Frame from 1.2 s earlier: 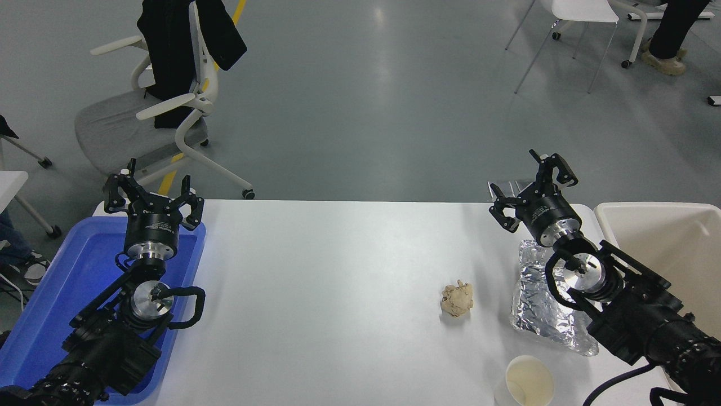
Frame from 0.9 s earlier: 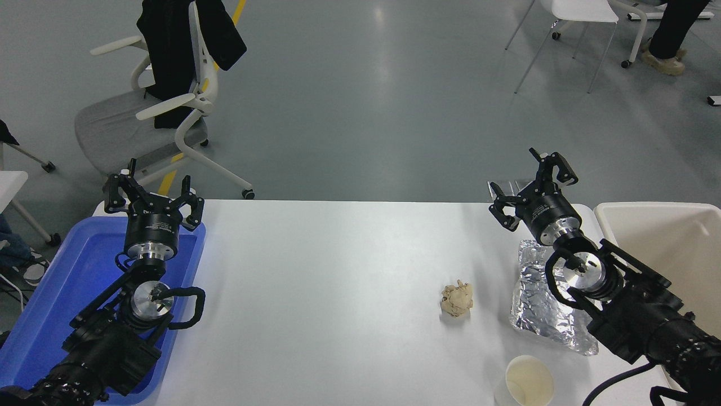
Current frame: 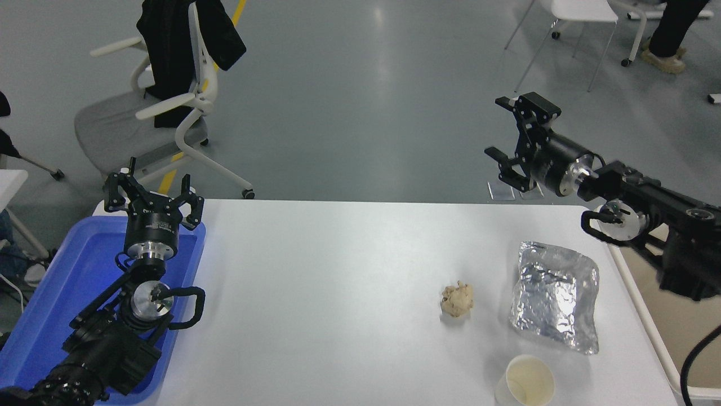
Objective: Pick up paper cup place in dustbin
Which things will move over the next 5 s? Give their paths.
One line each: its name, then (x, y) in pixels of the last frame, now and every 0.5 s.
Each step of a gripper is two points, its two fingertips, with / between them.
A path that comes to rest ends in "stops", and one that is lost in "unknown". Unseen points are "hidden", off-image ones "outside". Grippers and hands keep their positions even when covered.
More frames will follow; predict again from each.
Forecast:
white paper cup: (525, 383) (525, 383) (525, 383) (525, 383) (525, 383) (525, 383) (525, 383) (525, 383) (525, 383) (524, 385) (536, 373)
robot's right gripper: (496, 105)/(487, 149) (469, 155)/(499, 180) (472, 226)/(519, 224) (532, 241)/(596, 237) (552, 231)/(621, 228) (559, 286)/(622, 291) (572, 352)/(626, 354) (547, 370)/(595, 374) (523, 384)/(562, 388) (536, 397)/(536, 397) (543, 389)/(543, 389)

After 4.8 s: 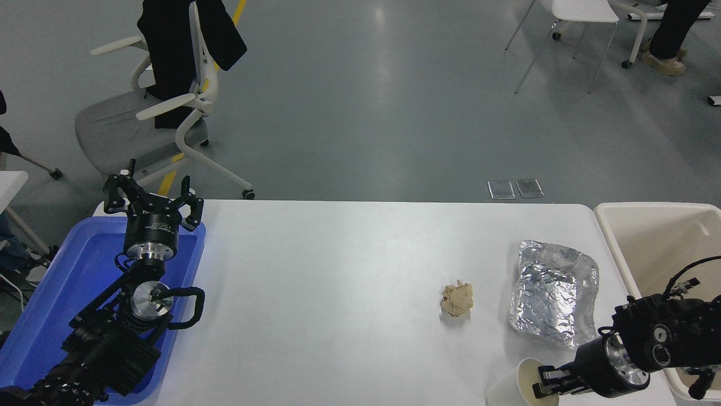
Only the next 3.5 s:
white paper cup: (523, 387) (557, 351) (625, 262) (672, 237) (719, 256) (720, 264) (695, 276) hidden
robot's right gripper: (539, 395)/(539, 395) (575, 354)/(575, 354) (653, 258)/(653, 258) (702, 238)/(702, 238) outside outside (698, 272)/outside (687, 273)/outside

